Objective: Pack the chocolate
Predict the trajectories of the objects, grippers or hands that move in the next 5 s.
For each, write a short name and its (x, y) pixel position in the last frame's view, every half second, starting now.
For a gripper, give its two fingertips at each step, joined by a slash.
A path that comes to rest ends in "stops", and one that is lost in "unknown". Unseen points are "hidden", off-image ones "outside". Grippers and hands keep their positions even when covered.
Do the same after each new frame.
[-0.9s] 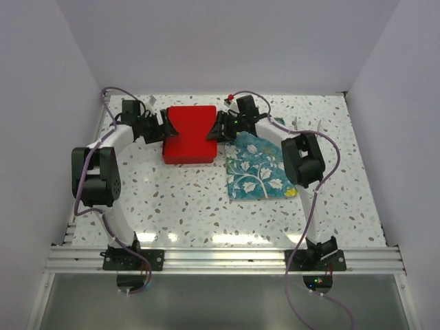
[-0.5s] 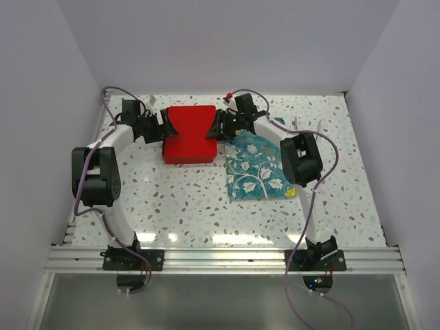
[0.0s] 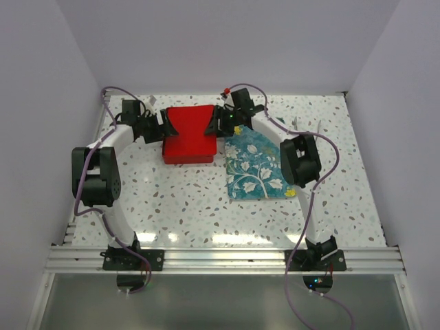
robot's right gripper: (204, 135)/(212, 137) (205, 138)/(214, 140) (205, 137)/(215, 139) (203, 136)/(213, 137) (202, 136)/(212, 137) (201, 136)/(216, 138) (203, 134)/(218, 136) (200, 128)/(214, 130) (197, 130)/(212, 132) stops

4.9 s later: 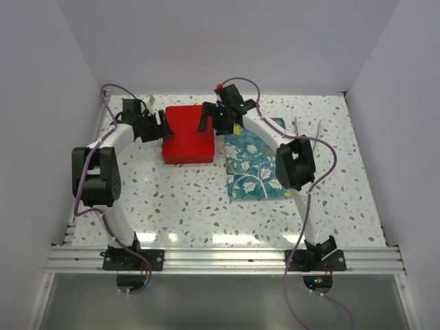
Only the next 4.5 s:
robot's left gripper: (159, 138)/(173, 134) (159, 138)/(174, 134) (159, 138)/(174, 134) (158, 138)/(173, 134) (159, 139)/(173, 135) (159, 135)/(174, 131) (161, 126)/(174, 122) (161, 126)/(174, 122) (153, 119)/(172, 114) (132, 104)/(155, 99)
robot's right gripper: (198, 131)/(215, 134) (197, 130)/(213, 133) (194, 126)/(210, 129) (195, 126)/(212, 129) (199, 133)/(216, 135) (202, 126)/(219, 128) (204, 117)/(220, 121) (204, 118)/(221, 120) (204, 111)/(222, 113) (223, 112)/(245, 111)

